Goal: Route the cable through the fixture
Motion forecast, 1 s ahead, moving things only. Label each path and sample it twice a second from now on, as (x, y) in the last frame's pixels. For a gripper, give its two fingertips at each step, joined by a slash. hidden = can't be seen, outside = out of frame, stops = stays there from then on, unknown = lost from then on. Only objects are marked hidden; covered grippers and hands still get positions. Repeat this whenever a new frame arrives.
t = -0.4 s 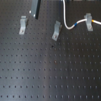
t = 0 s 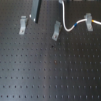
white cable with colored bands: (72, 29) (66, 29) (64, 32)
robot gripper: (61, 3)/(62, 2) (53, 8)/(55, 7) (52, 12)/(53, 11)

